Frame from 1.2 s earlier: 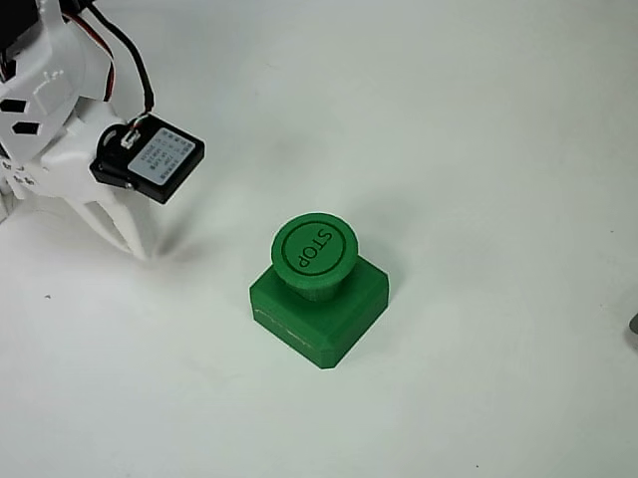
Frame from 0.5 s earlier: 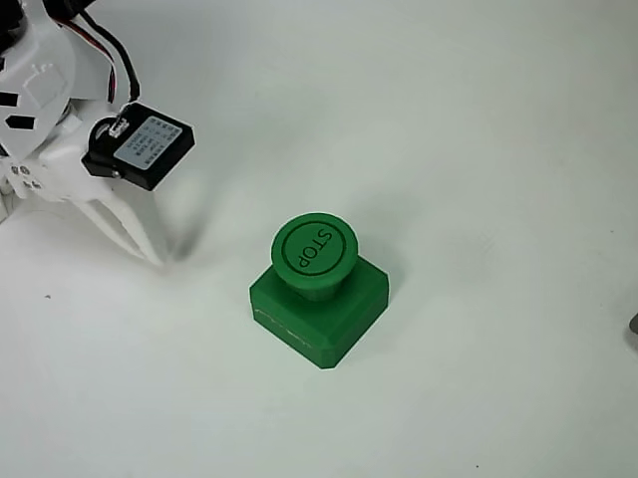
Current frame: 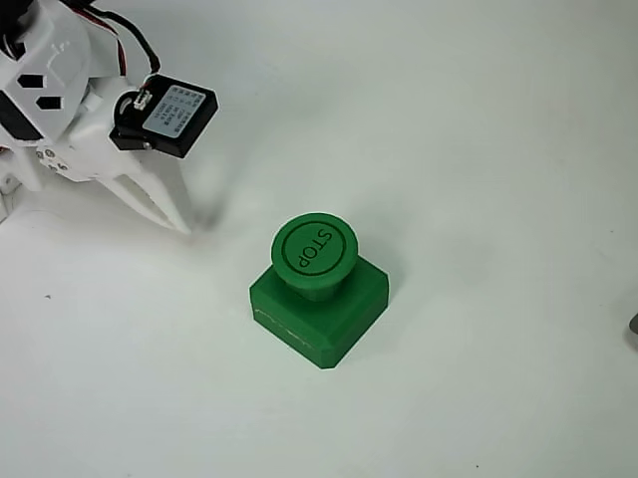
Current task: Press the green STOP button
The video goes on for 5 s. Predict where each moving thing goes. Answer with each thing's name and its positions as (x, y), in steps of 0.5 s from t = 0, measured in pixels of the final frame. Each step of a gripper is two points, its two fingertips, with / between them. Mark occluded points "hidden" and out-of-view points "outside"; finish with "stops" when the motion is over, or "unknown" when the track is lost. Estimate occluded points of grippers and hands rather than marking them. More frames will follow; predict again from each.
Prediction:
white robot gripper: (189, 233)/(177, 230) (180, 220)/(167, 216) (182, 234)/(168, 228) (230, 241)/(214, 234) (293, 231)/(276, 225) (339, 224)/(322, 218) (325, 228)/(309, 220) (327, 232)/(311, 224) (328, 236)/(312, 227) (326, 242)/(310, 233) (326, 245)/(310, 236)

